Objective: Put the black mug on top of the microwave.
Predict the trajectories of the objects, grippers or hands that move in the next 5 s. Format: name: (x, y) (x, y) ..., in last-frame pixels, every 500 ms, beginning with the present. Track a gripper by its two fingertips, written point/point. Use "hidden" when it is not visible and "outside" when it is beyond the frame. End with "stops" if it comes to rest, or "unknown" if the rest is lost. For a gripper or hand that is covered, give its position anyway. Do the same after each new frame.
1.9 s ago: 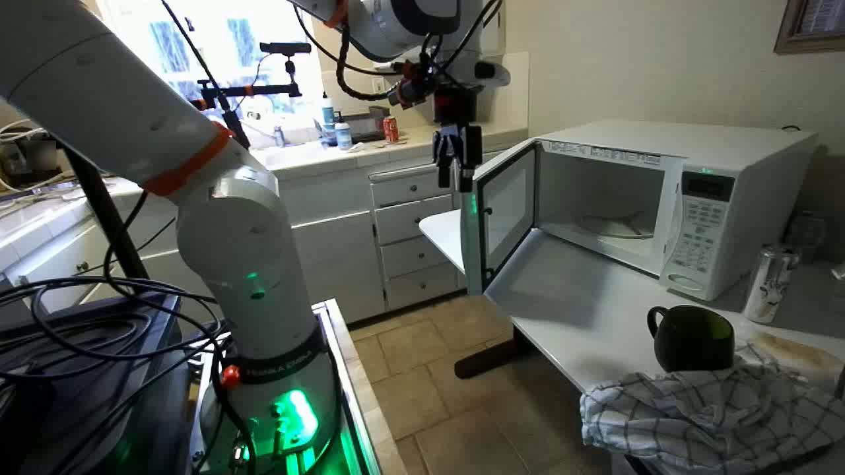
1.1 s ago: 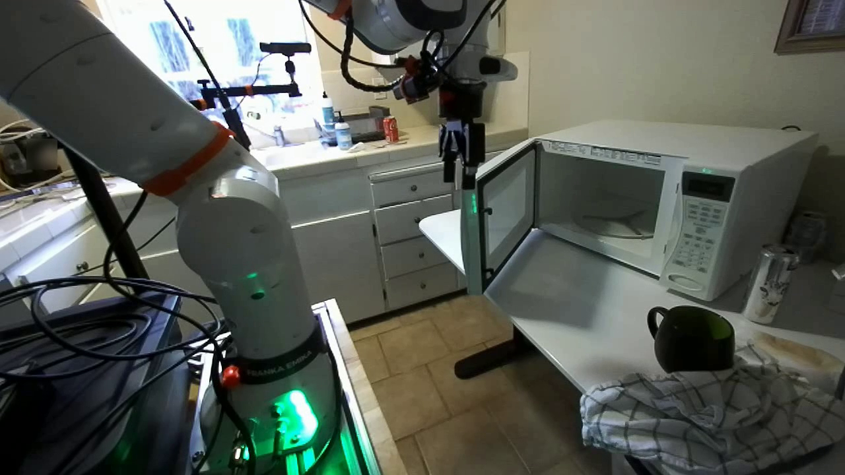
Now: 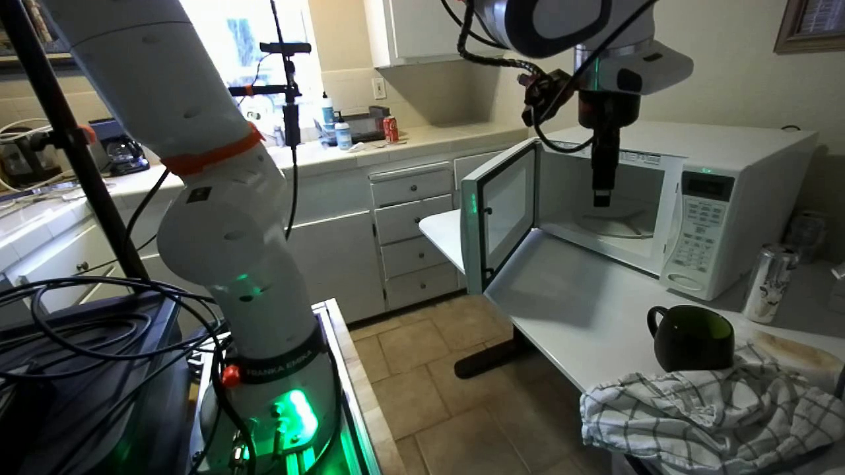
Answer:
black mug: (692, 338) (692, 338) (692, 338) (692, 338) (692, 338) (692, 338) (692, 338) (692, 338) (693, 338) (693, 336) (687, 318)
gripper: (602, 207)/(603, 178) (606, 212)/(618, 183) (638, 237)/(668, 209) (648, 267)/(684, 242) (640, 285)/(677, 263) (643, 303)/(680, 284) (642, 317)/(679, 300) (639, 329)/(675, 315) (647, 330)/(668, 322) (662, 329)/(665, 327) (656, 307)/(659, 305)

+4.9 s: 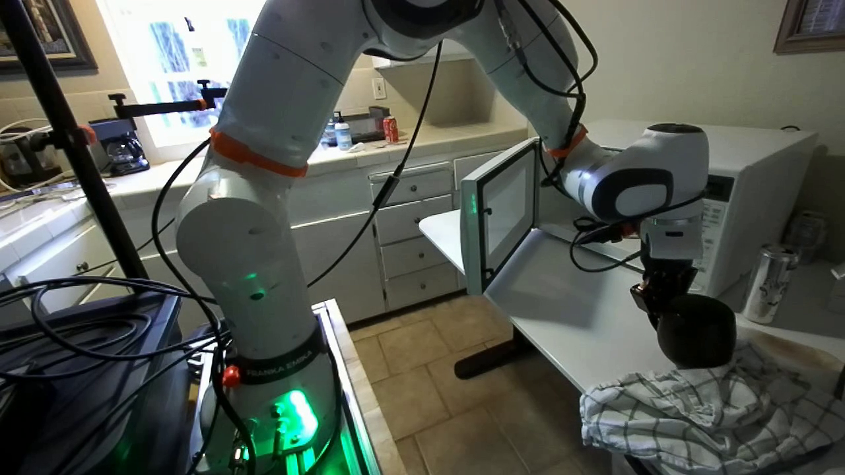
black mug: (693, 330) (671, 285) (642, 232) (658, 128) (668, 102) (654, 92) (640, 86) (632, 100) (638, 98) (647, 86) (645, 94)
gripper: (659, 317)/(662, 315) (637, 280)/(639, 278) (604, 231)/(606, 229) (616, 135)/(617, 133) (625, 116)/(625, 115) (624, 109)/(624, 107) (609, 100)/(607, 99) (604, 109)/(603, 108) (605, 113)/(605, 111) (619, 98)/(619, 96) (617, 108)/(616, 107)

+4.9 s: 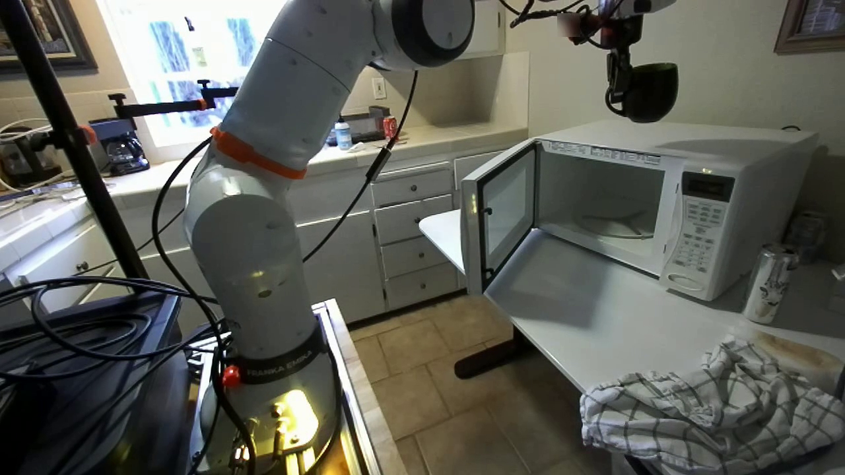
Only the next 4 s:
black mug: (646, 92) (642, 103) (643, 110) (647, 112) (651, 114) (653, 116) stops
gripper: (618, 104)/(617, 103) (614, 120)/(613, 119) (615, 118)/(614, 117) (620, 124)/(619, 123) (625, 125)/(624, 123) (626, 127)/(624, 125) (631, 123)/(624, 116) (640, 111)/(628, 99) (634, 94)/(621, 83)

